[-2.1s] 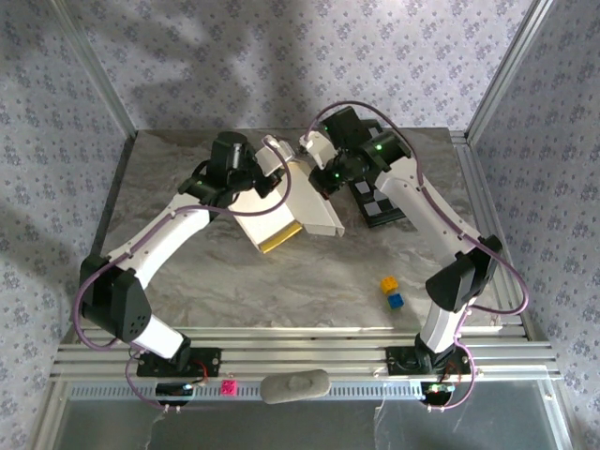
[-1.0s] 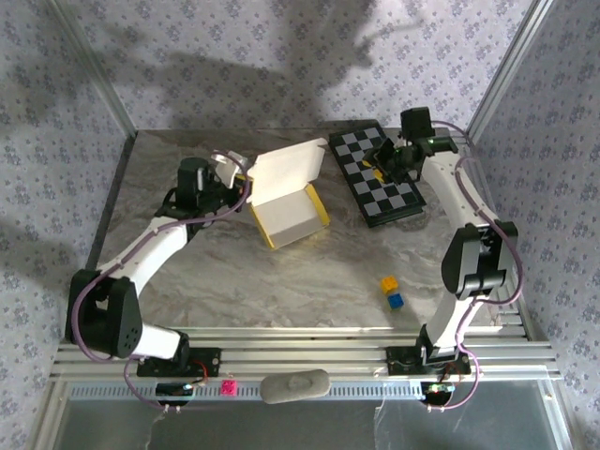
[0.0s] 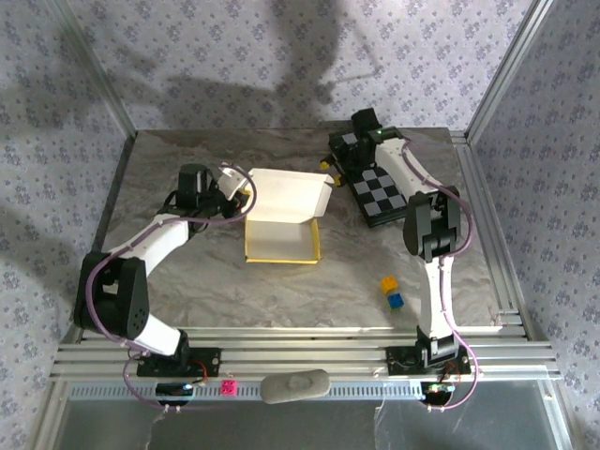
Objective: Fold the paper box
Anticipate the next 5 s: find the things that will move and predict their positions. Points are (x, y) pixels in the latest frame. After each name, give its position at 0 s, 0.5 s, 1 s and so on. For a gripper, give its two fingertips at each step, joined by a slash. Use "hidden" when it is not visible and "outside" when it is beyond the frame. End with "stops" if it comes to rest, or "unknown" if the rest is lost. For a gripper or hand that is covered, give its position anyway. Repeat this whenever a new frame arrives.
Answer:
yellow paper box: (285, 217) (280, 221) (276, 217) (277, 211) (277, 211) (276, 211) (271, 212) (265, 212) (265, 219) stops
robot's left gripper: (249, 194)/(249, 194) (245, 194)/(245, 194) (245, 189)/(245, 189) (244, 187)/(244, 187) (243, 189)/(243, 189) (242, 189)/(242, 189) (238, 180)/(238, 180) (238, 189)/(238, 189) (228, 198)/(228, 198) stops
robot's right gripper: (323, 169)/(331, 180) (317, 182)/(324, 194) (317, 191)/(323, 205) (325, 184)/(332, 190) (315, 184)/(324, 180) (311, 190)/(313, 188) (310, 182)/(310, 182) (324, 165)/(337, 164) (301, 191)/(315, 178) (298, 203)/(309, 193) (297, 196)/(298, 196)

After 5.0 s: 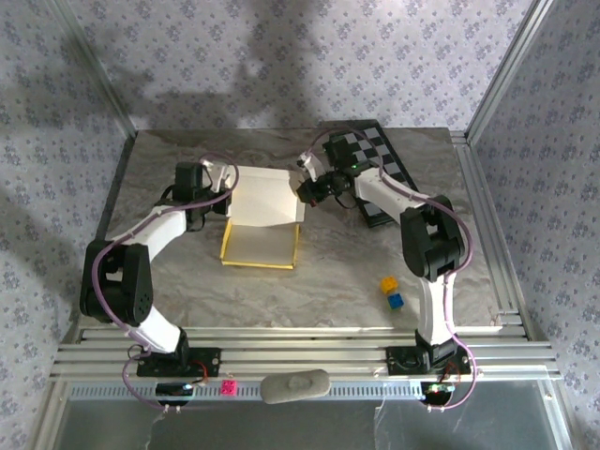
yellow paper box: (262, 217) (265, 205) (264, 199) (261, 198) (258, 198) (259, 199) (261, 199) (263, 199) (266, 199) stops
robot's left gripper: (229, 194)/(229, 194) (231, 186)/(231, 186) (229, 187)/(236, 185) (192, 171)/(207, 153) (202, 168)/(211, 151) (223, 176)/(230, 160) (223, 181)/(228, 164) (225, 184)/(228, 167) (229, 185)/(231, 173) stops
robot's right gripper: (297, 196)/(297, 196) (299, 182)/(300, 182) (300, 179)/(300, 179) (295, 178)/(295, 177) (290, 181)/(290, 181) (291, 179)/(291, 179) (292, 175)/(292, 175) stops

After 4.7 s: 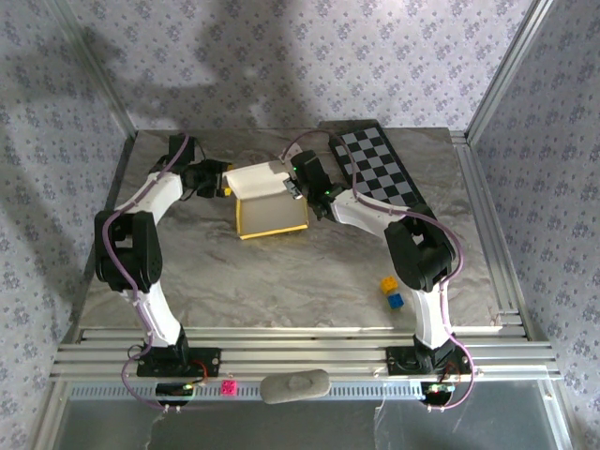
yellow paper box: (269, 200) (270, 201) (271, 202) (272, 202) (275, 204) (277, 206) (278, 206) (278, 206) (278, 209) stops
robot's left gripper: (232, 188)/(233, 173) (234, 186)/(235, 173) (236, 189)/(237, 182) (237, 187)/(237, 184) (240, 186)/(240, 185) stops
robot's right gripper: (295, 171)/(295, 171) (296, 172)/(297, 172) (297, 172)/(298, 172) (297, 173)/(298, 173) (287, 185)/(309, 176) (330, 146)/(347, 160) (311, 179)/(319, 195) (308, 182)/(311, 190) (305, 180)/(309, 190) (311, 174)/(319, 194) (308, 174)/(315, 190)

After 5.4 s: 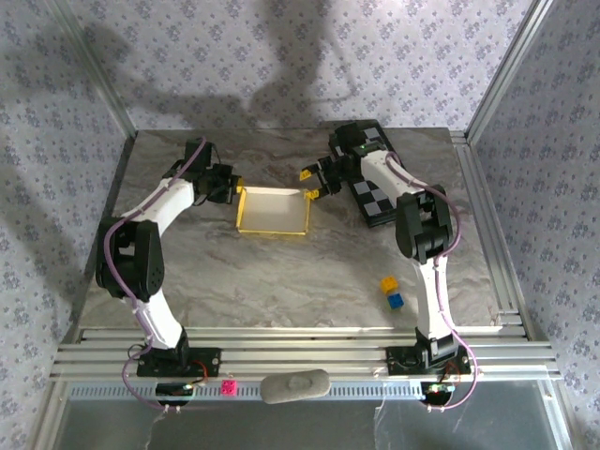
yellow paper box: (274, 210) (272, 208) (271, 211) (273, 220) (275, 226) (278, 228) stops
robot's left gripper: (241, 185)/(241, 185) (239, 185)/(239, 184) (239, 191)/(239, 189) (239, 217)/(243, 208) (236, 231)/(242, 222) (231, 237)/(239, 229) (223, 235)/(235, 223) (236, 239)/(245, 230) (239, 245)/(245, 239) (240, 244)/(246, 239) (242, 241)/(246, 237)
robot's right gripper: (301, 181)/(306, 194) (300, 183)/(303, 191) (301, 191)/(302, 193) (302, 199)/(303, 200) (304, 208)/(306, 209) (307, 210)/(310, 213) (309, 214)/(312, 215) (309, 213)/(313, 215) (308, 213)/(315, 215) (305, 226)/(318, 228) (301, 228)/(313, 231)

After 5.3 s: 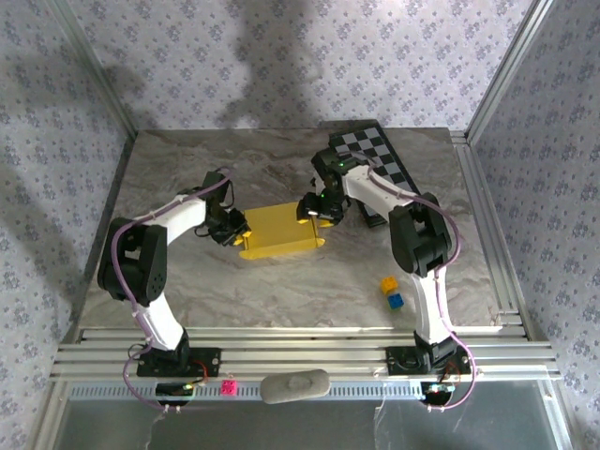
yellow paper box: (280, 230) (280, 229) (279, 229) (280, 226) (282, 220) (281, 214) (280, 212) (280, 211) (279, 208) (286, 205) (306, 207)
robot's left gripper: (243, 240)/(247, 236) (244, 237)/(248, 234) (246, 235)/(246, 235) (246, 235)/(246, 235) (247, 236)/(247, 236) (249, 230)/(249, 230) (251, 229)/(251, 229) (252, 228)/(252, 228) (250, 227)/(253, 223) (240, 205)/(249, 194) (297, 197)/(313, 214)
robot's right gripper: (302, 221)/(320, 224) (303, 216)/(312, 217) (306, 216)/(309, 216) (307, 215)/(309, 216) (305, 209)/(319, 214) (315, 190)/(335, 210) (294, 191)/(310, 216) (296, 199)/(308, 218) (299, 200)/(306, 210) (306, 193)/(312, 202) (334, 199)/(341, 207)

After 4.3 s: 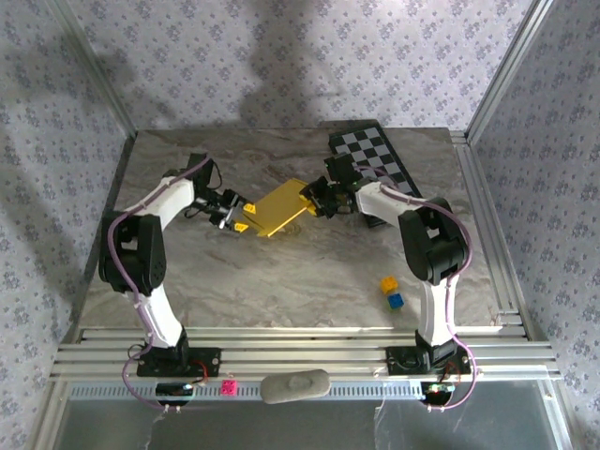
yellow paper box: (278, 207) (298, 205) (314, 211) (315, 217) (318, 223) (321, 232) stops
robot's left gripper: (248, 225)/(253, 213) (281, 191)/(300, 197) (307, 209)/(323, 241) (305, 210)/(317, 238) (310, 219)/(316, 232) (304, 227)/(310, 238) (305, 238)/(313, 250) (304, 263)/(313, 274) (276, 229)/(285, 228) (279, 247)/(284, 242) (286, 250)/(290, 246)
robot's right gripper: (302, 198)/(308, 207) (323, 194)/(329, 203) (339, 201)/(345, 209) (337, 203)/(343, 212) (332, 196)/(348, 217) (351, 196)/(369, 217) (352, 208)/(371, 230) (348, 235)/(364, 255) (347, 238)/(358, 251) stops

